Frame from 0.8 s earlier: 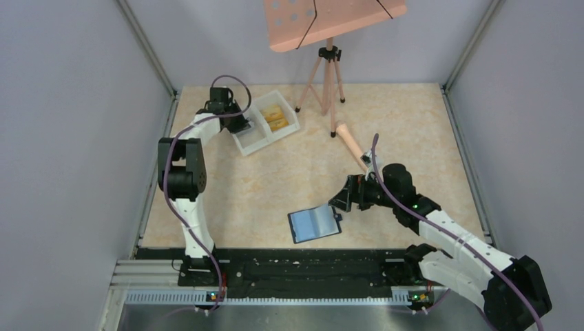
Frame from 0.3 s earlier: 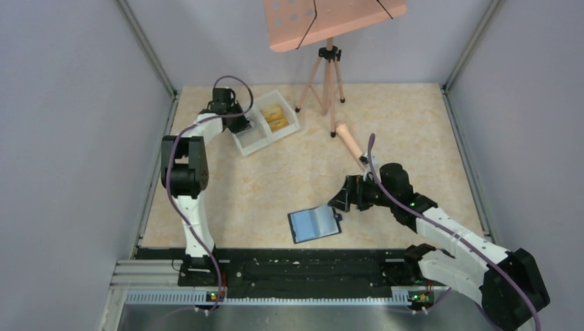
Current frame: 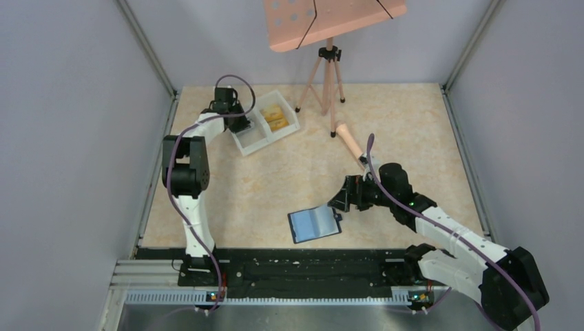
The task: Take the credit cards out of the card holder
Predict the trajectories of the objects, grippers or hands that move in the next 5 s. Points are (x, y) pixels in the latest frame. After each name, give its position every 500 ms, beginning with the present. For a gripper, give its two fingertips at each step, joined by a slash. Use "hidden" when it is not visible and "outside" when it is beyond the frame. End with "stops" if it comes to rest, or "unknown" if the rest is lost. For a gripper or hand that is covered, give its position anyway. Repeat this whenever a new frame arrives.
robot's left gripper: (248, 127)/(248, 127) (251, 127)/(251, 127) (249, 126)/(249, 126) (249, 126)/(249, 126) (248, 124)/(248, 124) (256, 109)/(256, 109) (274, 113)/(274, 113) (276, 116)/(276, 116) (277, 116)/(277, 116) (279, 117)/(279, 117) (279, 121)/(279, 121)

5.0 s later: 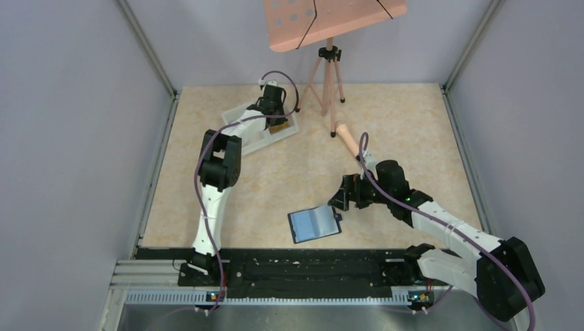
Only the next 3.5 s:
robot's left gripper: (280, 121)/(280, 121) (278, 118)/(278, 118) (276, 120)/(276, 120) (273, 121)/(273, 121) (278, 118)/(278, 118) (277, 141)/(280, 140) (258, 153)/(277, 154) (255, 177)/(273, 179)
robot's right gripper: (329, 202)/(346, 198) (330, 201)/(347, 197) (330, 201)/(347, 196) (330, 201)/(347, 196) (332, 200)/(349, 195) (338, 193)/(357, 188) (352, 179)/(374, 177) (356, 177)/(377, 178)

